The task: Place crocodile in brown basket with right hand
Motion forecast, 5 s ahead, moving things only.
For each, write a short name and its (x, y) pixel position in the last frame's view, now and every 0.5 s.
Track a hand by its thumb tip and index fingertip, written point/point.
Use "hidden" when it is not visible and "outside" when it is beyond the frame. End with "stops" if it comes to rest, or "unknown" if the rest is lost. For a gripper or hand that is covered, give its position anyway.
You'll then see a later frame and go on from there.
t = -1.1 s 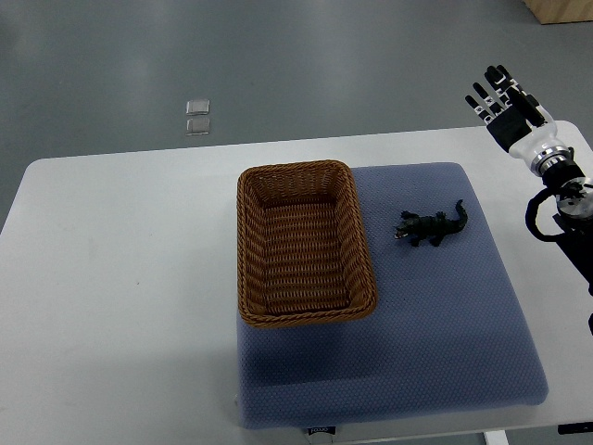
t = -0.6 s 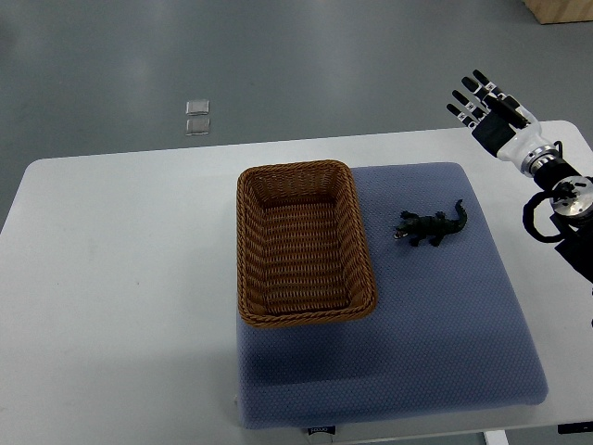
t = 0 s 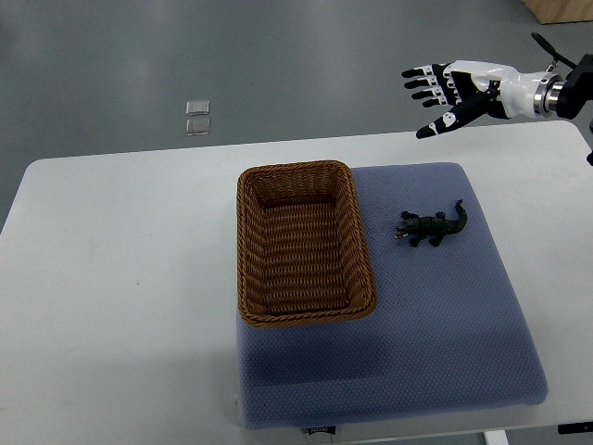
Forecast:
dark toy crocodile: (431, 226) (431, 226) (431, 226) (431, 226) (434, 226) (442, 199) (414, 161) (334, 170) (294, 219) (298, 241) (300, 248)
black and white robot hand: (419, 134)/(404, 74) (454, 221)/(410, 173) (442, 241)/(409, 188) (427, 252)/(400, 199) (430, 242)/(409, 218) (440, 209)/(420, 191) (417, 170)/(391, 151) (335, 178)/(307, 160) (292, 225)/(272, 208) (300, 248)/(272, 221) (307, 209)/(277, 159)

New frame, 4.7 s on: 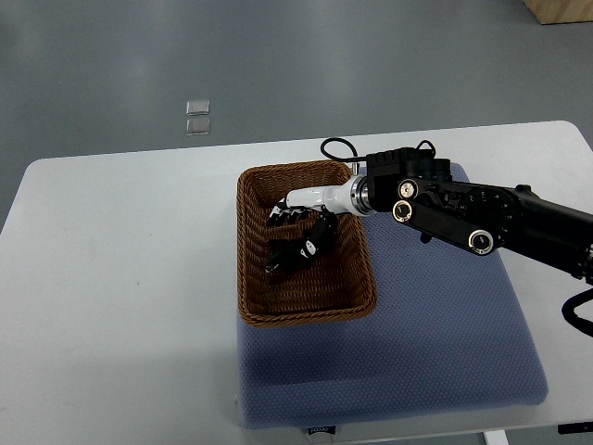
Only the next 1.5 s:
black and white robot hand: (304, 255)/(271, 222) (309, 178)/(282, 117) (406, 163)/(372, 102) (504, 148)/(462, 88)

